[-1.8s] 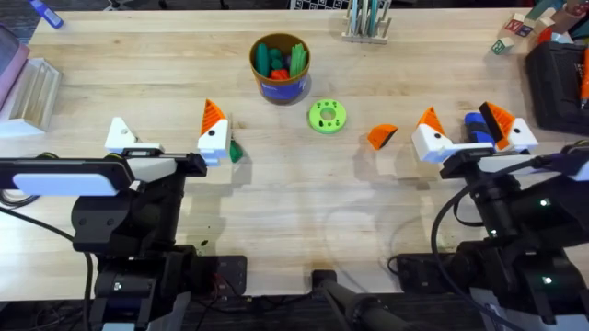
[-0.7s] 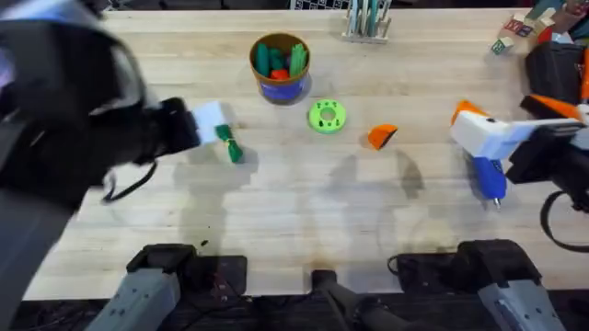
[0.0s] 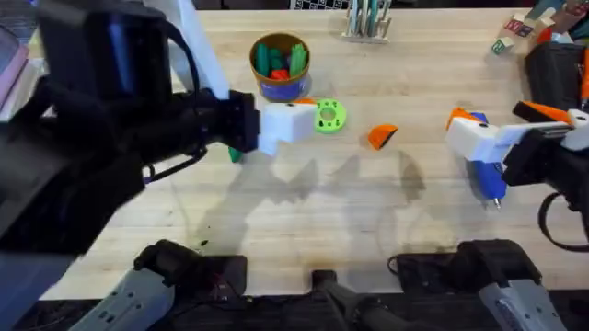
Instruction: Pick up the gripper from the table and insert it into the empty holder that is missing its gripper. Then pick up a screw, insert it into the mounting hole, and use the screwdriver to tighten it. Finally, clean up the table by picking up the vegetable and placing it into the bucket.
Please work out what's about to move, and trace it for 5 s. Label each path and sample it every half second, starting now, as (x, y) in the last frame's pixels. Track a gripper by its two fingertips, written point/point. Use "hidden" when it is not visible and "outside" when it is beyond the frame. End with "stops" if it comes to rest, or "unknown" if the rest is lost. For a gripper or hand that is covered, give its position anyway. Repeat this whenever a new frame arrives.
orange gripper finger: (382, 136) (382, 136) (382, 136) (382, 136) (382, 136) (382, 136) (382, 136) (382, 136) (384, 139) (386, 122) (388, 101)
left gripper: (236, 81)/(314, 99) (238, 57)/(336, 86) (227, 94)/(315, 130) (232, 118)/(311, 159) (238, 124)/(314, 166) stops
right gripper: (455, 109)/(516, 104) (455, 109)/(516, 104) (455, 109)/(516, 104) (455, 109)/(516, 104) (455, 108)/(517, 103) (428, 113)/(482, 106) (381, 128)/(425, 119) (373, 142)/(408, 132) (379, 146)/(394, 139) (381, 128)/(392, 122) (382, 105)/(393, 99)

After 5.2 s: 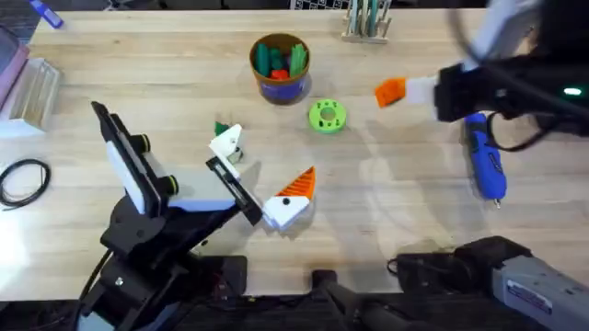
orange gripper finger: (389, 92) (335, 114) (280, 136) (254, 143) (248, 140) (241, 137) (244, 138) (249, 141) stops
left gripper: (238, 124)/(314, 166) (238, 124)/(314, 166) (238, 124)/(314, 166) (236, 124)/(312, 164) (232, 123)/(309, 160) (228, 122)/(305, 155) (245, 125)/(308, 159) (266, 128)/(312, 164) (275, 130)/(314, 166) stops
right gripper: (382, 96)/(393, 90) (333, 115)/(341, 113) (285, 134)/(289, 136) (261, 138)/(264, 143) (253, 133)/(257, 138) (246, 128)/(250, 134) (262, 115)/(271, 124) (282, 101)/(300, 112) (297, 101)/(316, 111) (307, 111)/(323, 117) (316, 121)/(331, 122)

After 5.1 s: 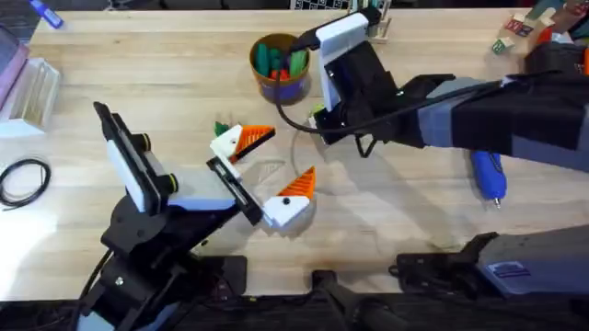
green ring-shaped screw holder: (327, 116) (327, 124) (324, 124) (323, 127) hidden (321, 127) (321, 127) hidden hidden (323, 129) (323, 129)
right gripper: (318, 123)/(332, 123) (318, 131)/(331, 129) (316, 131)/(327, 131) (316, 134)/(321, 134) (314, 134)/(318, 135) (314, 134)/(318, 136) (314, 134)/(318, 136) (313, 133)/(317, 135) (300, 121)/(304, 123) (287, 109)/(292, 111) (262, 122)/(267, 125)

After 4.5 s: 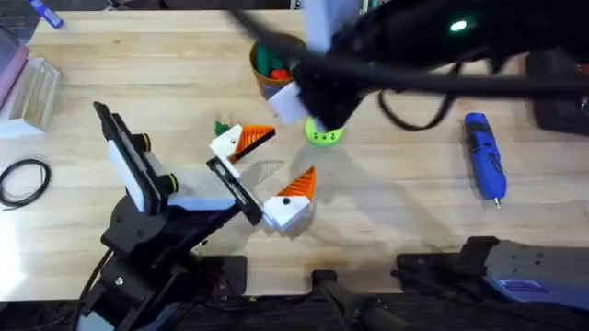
orange gripper finger: (251, 142) (251, 142) (251, 142) (251, 142) (251, 142) (251, 142) (251, 142) hidden (255, 145) (266, 154) (271, 157)
small black screw: hidden hidden hidden hidden hidden hidden hidden hidden (237, 145) (247, 156) (251, 161)
left gripper: (275, 130)/(314, 166) (275, 130)/(314, 166) (275, 130)/(314, 166) (275, 130)/(315, 166) (275, 130)/(315, 166) (275, 130)/(315, 166) (275, 130)/(315, 166) (276, 130)/(315, 166) (279, 134)/(310, 163) (289, 143)/(299, 153) (294, 146)/(295, 149)
right gripper: (287, 109)/(292, 111) (262, 122)/(267, 125) (238, 135)/(242, 138) (232, 138)/(236, 141) (232, 138)/(236, 141) (232, 138)/(238, 141) (227, 140)/(243, 146) (257, 117)/(274, 117) (330, 111)/(352, 95) (370, 147)/(403, 128) (420, 139)/(463, 131)

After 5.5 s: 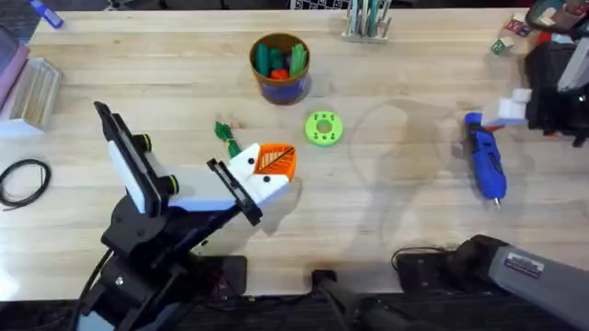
blue electric screwdriver: (485, 157) (485, 157) (485, 157) (486, 155) (468, 118) (446, 72) (395, 45) (302, 46) (257, 67) (245, 72) (242, 68)
right gripper: (482, 128)/(537, 131) (471, 140)/(517, 136) (463, 146)/(504, 144) (471, 139)/(499, 138) (461, 92)/(484, 94) (445, 36)/(468, 40) (394, 4)/(413, 6) (288, 8)/(304, 1) (232, 38)/(252, 15) (220, 49)/(239, 26) (217, 47)/(237, 24)

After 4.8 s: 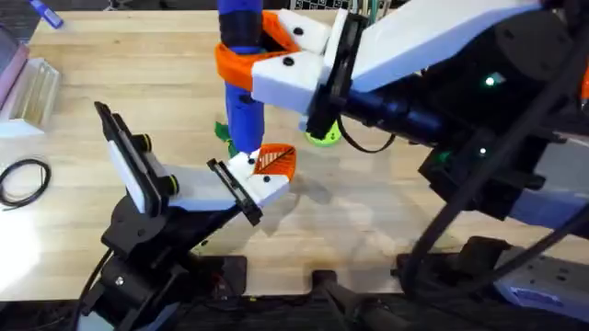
blue electric screwdriver: (242, 69) (242, 68) (244, 67) (245, 70) (246, 72) (248, 69) (246, 73) (247, 74) (254, 59) (274, 54) hidden
right gripper: (217, 48)/(237, 25) (217, 45)/(237, 22) (219, 42)/(240, 19) (218, 47)/(239, 24) (219, 49)/(239, 26) (222, 44)/(243, 21) (219, 51)/(239, 28) (221, 52)/(240, 29) (228, 28)/(249, 11) (250, 26)/(271, 6) (345, 40)/(361, 28)

